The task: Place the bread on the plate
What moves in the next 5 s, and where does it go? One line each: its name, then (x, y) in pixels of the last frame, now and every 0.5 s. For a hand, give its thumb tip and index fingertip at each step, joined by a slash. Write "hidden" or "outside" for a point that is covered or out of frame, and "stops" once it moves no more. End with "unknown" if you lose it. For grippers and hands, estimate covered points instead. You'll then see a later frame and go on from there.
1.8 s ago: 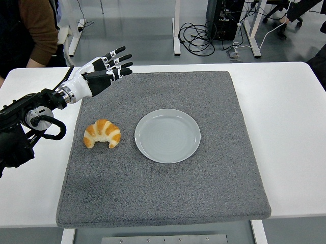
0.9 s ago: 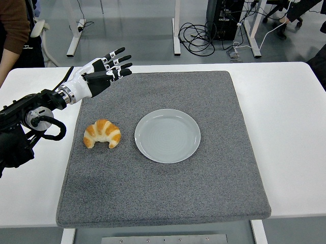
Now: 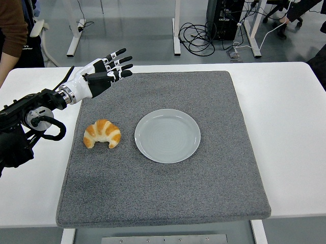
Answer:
croissant bread: (102, 133) (102, 133) (102, 133) (102, 133) (102, 133) (102, 133) (102, 133) (102, 133) (102, 134) (101, 132) (101, 126)
white and black robot hand: (132, 74)/(126, 50) (128, 65)/(125, 36) (118, 75)/(129, 35) (96, 108)/(120, 63) (87, 130)/(110, 86) (95, 139)/(115, 96) (99, 143)/(117, 101) (103, 145)/(119, 103) (105, 145)/(119, 114) (105, 141)/(117, 125) (105, 135)/(117, 119)

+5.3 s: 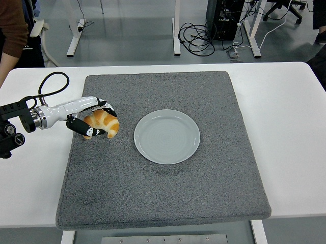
croissant bread: (101, 124) (107, 81) (142, 85) (169, 113) (170, 124) (169, 131) (168, 128) (167, 124) (167, 126) stops
white and black robot hand: (105, 132)/(117, 116) (110, 90)/(124, 75) (145, 94)/(160, 80) (171, 123)/(186, 109) (173, 133)/(187, 120) (172, 139)/(185, 126) (171, 137)/(186, 119) (169, 134)/(186, 108) (164, 133)/(183, 95) (161, 93)/(181, 47) (138, 48)/(147, 7)

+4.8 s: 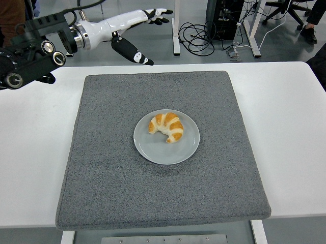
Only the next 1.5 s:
white and black robot hand: (153, 63)/(173, 12) (119, 29)/(113, 0) (102, 32)/(94, 2) (115, 57)/(105, 31)

